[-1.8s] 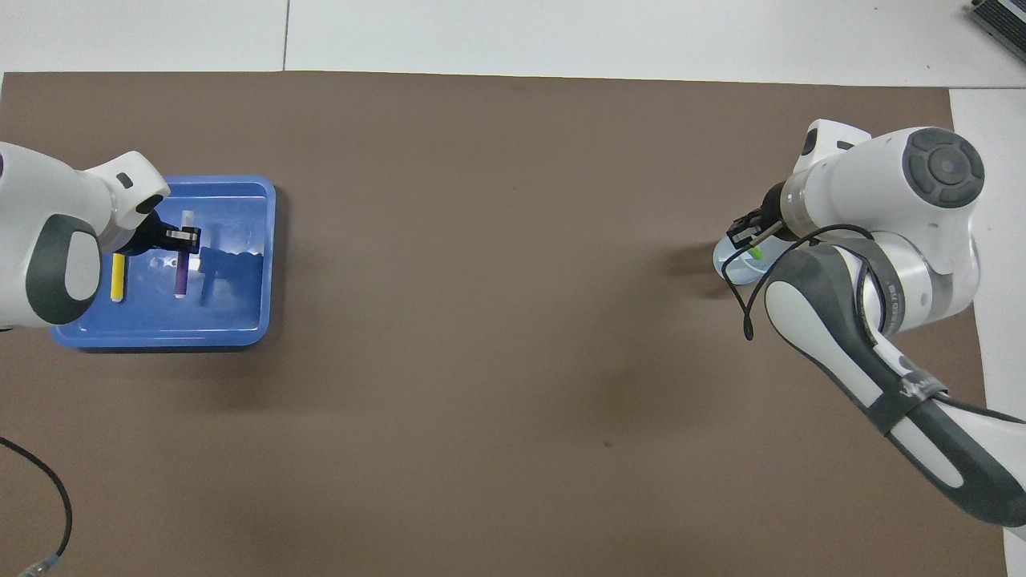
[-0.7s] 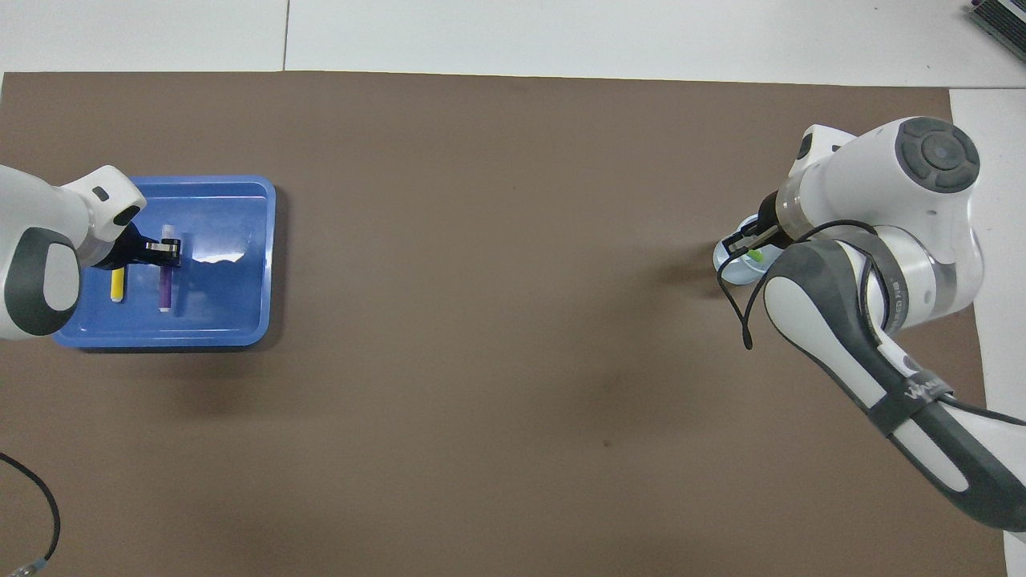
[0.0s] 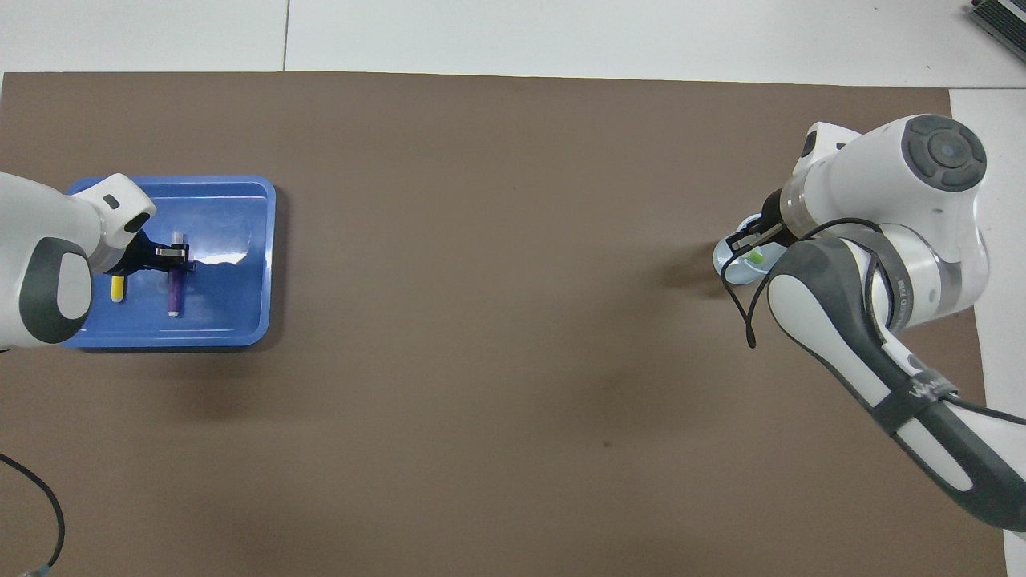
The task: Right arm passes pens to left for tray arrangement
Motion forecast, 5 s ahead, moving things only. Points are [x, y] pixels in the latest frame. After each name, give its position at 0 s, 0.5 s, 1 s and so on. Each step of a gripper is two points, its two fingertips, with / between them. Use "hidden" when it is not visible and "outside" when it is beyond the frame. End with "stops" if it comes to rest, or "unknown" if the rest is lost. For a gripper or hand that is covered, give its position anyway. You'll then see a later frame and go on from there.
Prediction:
robot's left gripper: [187, 263]/[165, 264] [202, 260]/[147, 261] [188, 244]/[131, 245] [169, 229]/[108, 230] [166, 228]/[104, 228] [162, 229]/[100, 230] [142, 220]/[80, 229] [153, 222]/[94, 244] [163, 222]/[107, 252] [177, 223]/[125, 258] [185, 222]/[136, 260]

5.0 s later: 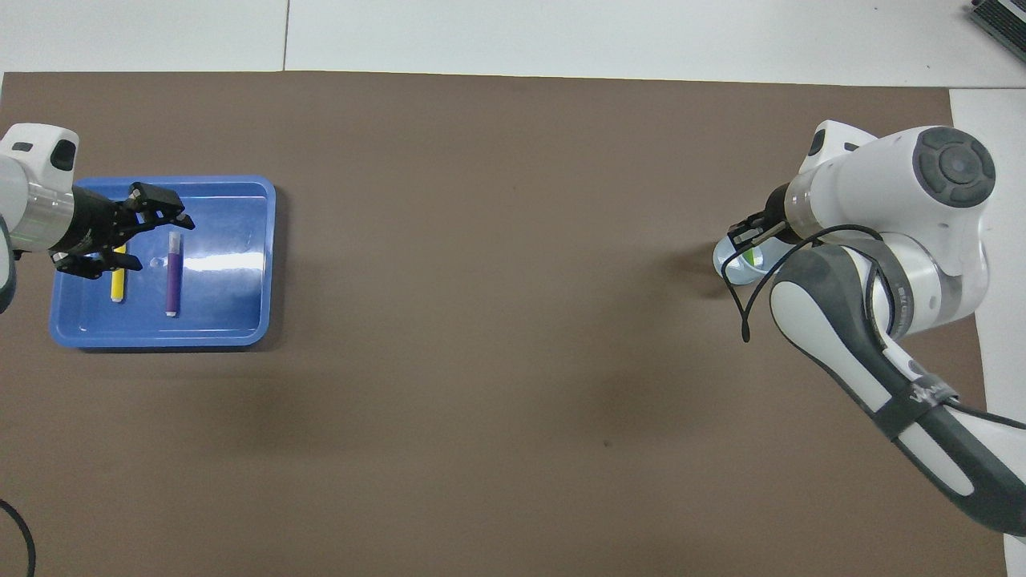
green pen: [749, 255] [752, 255] [773, 233] [737, 228] [639, 234] [519, 237] [460, 233] [437, 232] [428, 233] stops
robot's left gripper: [185, 222]/[136, 260] [189, 221]/[143, 264] [200, 220]/[157, 267] [226, 211]/[203, 275] [274, 192]/[272, 266] [338, 190]/[340, 263] [398, 186]/[408, 257] [429, 199]/[440, 256] [431, 218]/[436, 251] [406, 217]/[412, 254] [410, 209]/[422, 255]
robot's right gripper: [746, 226]/[736, 232] [749, 226]/[739, 232] [786, 208]/[775, 215] [760, 192]/[747, 200] [646, 200]/[632, 203] [539, 207]/[525, 205] [475, 212]/[461, 208] [458, 214]/[445, 208] stops

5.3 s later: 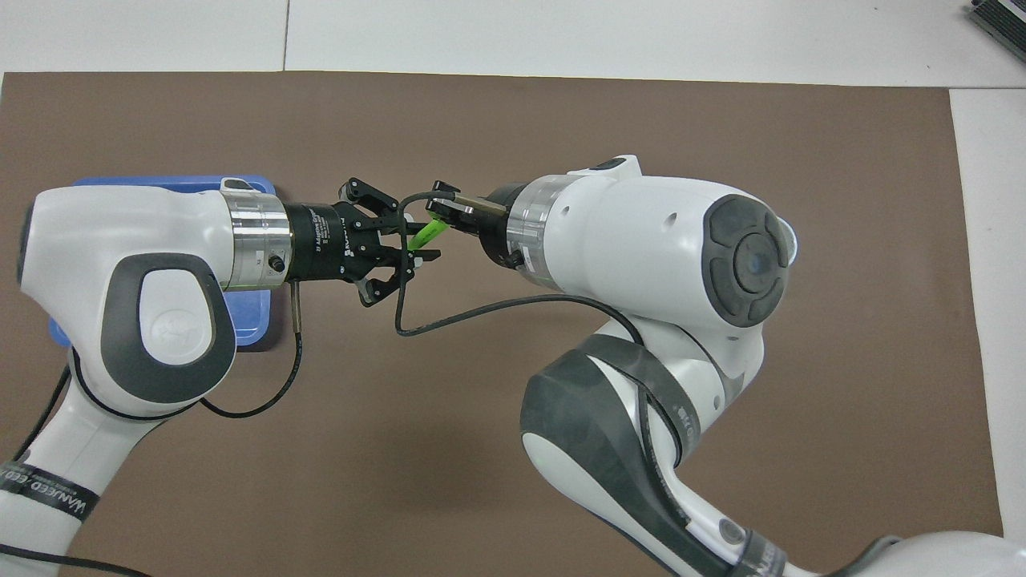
green pen: [426, 234] [411, 237] [364, 249] [293, 276] [226, 288] [174, 271] [196, 259] [207, 263] [217, 267] stops
robot's left gripper: [426, 224]/[433, 253] [425, 231]/[428, 244] [369, 242]/[370, 255] [300, 263]/[294, 274] [233, 275]/[224, 280] [184, 267]/[172, 267] [208, 254]/[198, 254] [215, 257]/[205, 259] [226, 261]/[216, 263] stops
robot's right gripper: [453, 218]/[440, 212] [452, 219]/[439, 213] [477, 220]/[433, 199] [548, 218]/[479, 195] [662, 230]/[588, 228] [802, 236]/[725, 249] [825, 249]/[746, 266] [847, 252]/[767, 268] [852, 255]/[772, 271] [868, 264]/[786, 278] [867, 264]/[786, 278]

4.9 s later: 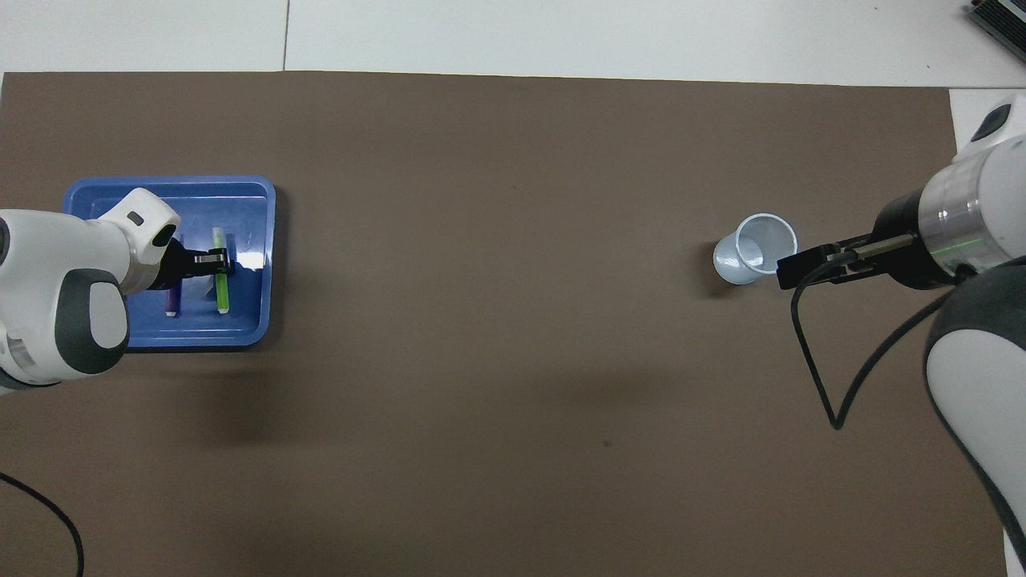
robot's left gripper: [228, 264]/[219, 266] [230, 264]/[217, 266] [243, 261]/[196, 268] [234, 252]/[183, 260] [209, 233]/[153, 240] [188, 222]/[128, 226] [159, 219]/[90, 221] [126, 204]/[42, 203] [86, 243]/outside stops
robot's right gripper: [867, 264]/[785, 279] [870, 263]/[788, 278] [880, 261]/[799, 274] [895, 259]/[814, 269] stops

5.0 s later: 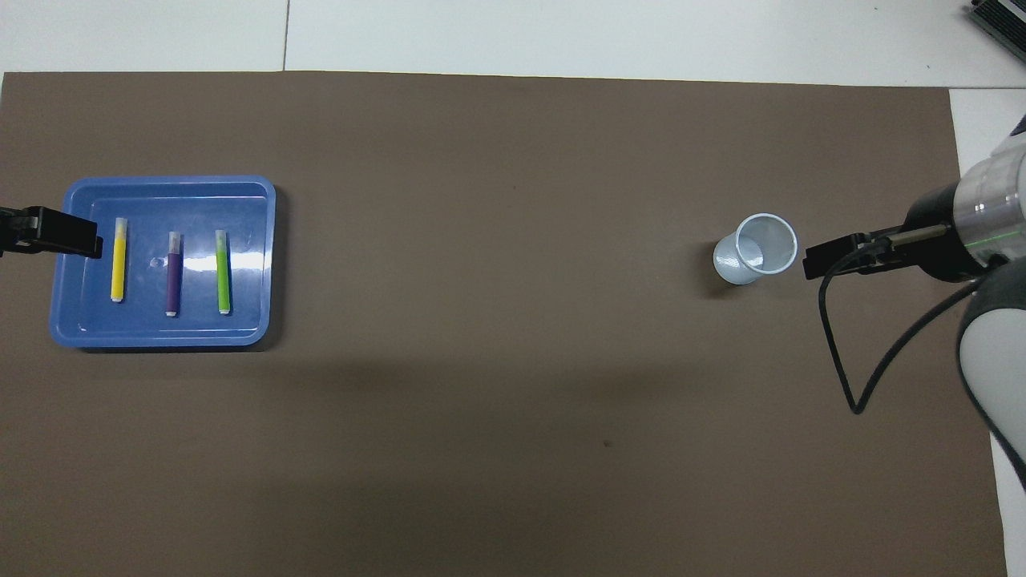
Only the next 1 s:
robot's left gripper: [90, 246]/outside [115, 247]/[20, 242] [116, 248]/[21, 243]

